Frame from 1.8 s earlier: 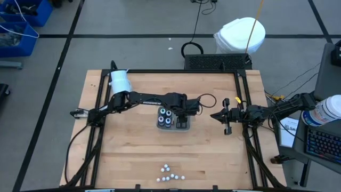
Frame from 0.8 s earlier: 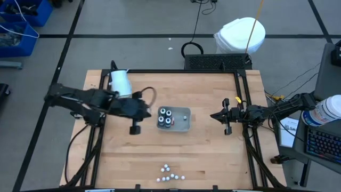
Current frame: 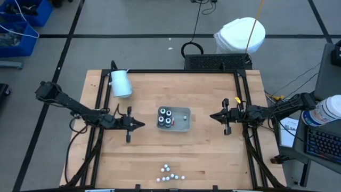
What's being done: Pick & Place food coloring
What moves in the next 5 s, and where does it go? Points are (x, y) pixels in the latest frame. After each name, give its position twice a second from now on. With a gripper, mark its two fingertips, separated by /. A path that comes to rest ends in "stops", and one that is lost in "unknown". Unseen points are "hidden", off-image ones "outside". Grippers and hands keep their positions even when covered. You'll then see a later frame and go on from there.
small white-capped food coloring bottle: (183, 178) (183, 178) (183, 178) (183, 178) (183, 178) (183, 178) (183, 177) (182, 177) (182, 177) (184, 159) (178, 130)
robot's right gripper: (210, 117)/(210, 117) (206, 124)/(206, 124) (190, 153)/(190, 153) (181, 180)/(179, 175) (184, 184)/(181, 175) (183, 183)/(181, 174) (182, 183)/(181, 175) (182, 180)/(181, 174) (182, 178)/(181, 176) (184, 164)/(184, 162) (177, 131)/(177, 129)

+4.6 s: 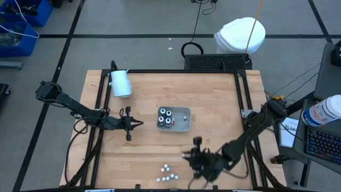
small white-capped food coloring bottle: (184, 155) (178, 129) (180, 122) (179, 123) hidden hidden hidden hidden hidden hidden hidden
robot's right gripper: (182, 155)/(182, 153) (177, 129)/(177, 127) (179, 121)/(179, 119) (178, 122)/(179, 120) (176, 122)/(177, 120) (175, 120)/(175, 118) (177, 122)/(178, 120) (178, 123)/(179, 121) (178, 124)/(179, 122) (178, 124)/(180, 121) (178, 133)/(178, 129)

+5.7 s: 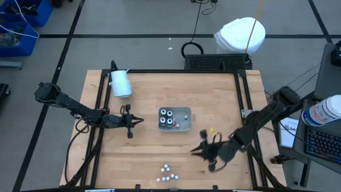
small white-capped food coloring bottle: (158, 180) (158, 180) (158, 180) (158, 180) (158, 180) (158, 180) hidden hidden hidden (148, 166) (150, 143)
robot's left gripper: (144, 120)/(144, 120) (144, 121)/(144, 122) (146, 144)/(146, 144) (156, 178)/(156, 180) (159, 174)/(158, 183) (159, 176)/(157, 187) (162, 175)/(161, 186) (161, 177)/(160, 186) (160, 180)/(160, 184) (154, 172)/(154, 175) (150, 139)/(150, 142)
robot's right gripper: (191, 154)/(190, 153) (204, 132)/(204, 132) (205, 133)/(205, 133) stops

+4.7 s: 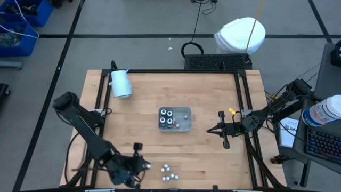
small white-capped food coloring bottle: (148, 166) (156, 133) (180, 123) (185, 122) hidden hidden (184, 128) hidden hidden hidden hidden
robot's left gripper: (151, 164)/(151, 167) (160, 129)/(160, 132) (184, 122)/(184, 125) (185, 122)/(186, 124) (182, 127)/(183, 129) (184, 129)/(185, 132) (183, 127)/(184, 129) (182, 124)/(183, 126) stops

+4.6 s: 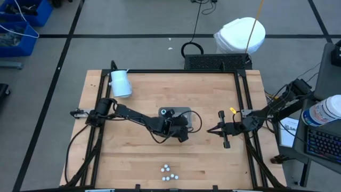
robot's left gripper: (183, 121)/(184, 123) (183, 122)/(185, 125) (184, 123)/(186, 128) (171, 132)/(171, 133) (142, 129)/(142, 129) (146, 126)/(146, 127) (147, 130)/(147, 131) (146, 131)/(146, 132) (146, 131)/(146, 132) (146, 131)/(146, 132) (147, 128)/(147, 129)
robot's right gripper: (207, 131)/(207, 131) (207, 131)/(207, 131) (207, 131)/(207, 131) (207, 131)/(207, 131) (207, 131)/(207, 131) (198, 144)/(198, 144) (179, 174)/(177, 171) (178, 183)/(175, 174) (179, 180)/(177, 172) (177, 181)/(176, 174) (176, 179)/(175, 171)

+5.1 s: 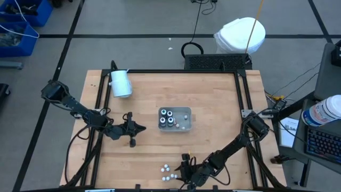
small white-capped food coloring bottle: (176, 177) (175, 176) (176, 173) (181, 152) (180, 120) (180, 114) stops
robot's right gripper: (176, 179)/(175, 171) (175, 178)/(175, 175) (176, 176)/(176, 175) (179, 150)/(179, 148) (180, 118)/(181, 117) (178, 116)/(179, 115) (181, 113)/(182, 112) (182, 111)/(183, 110) stops

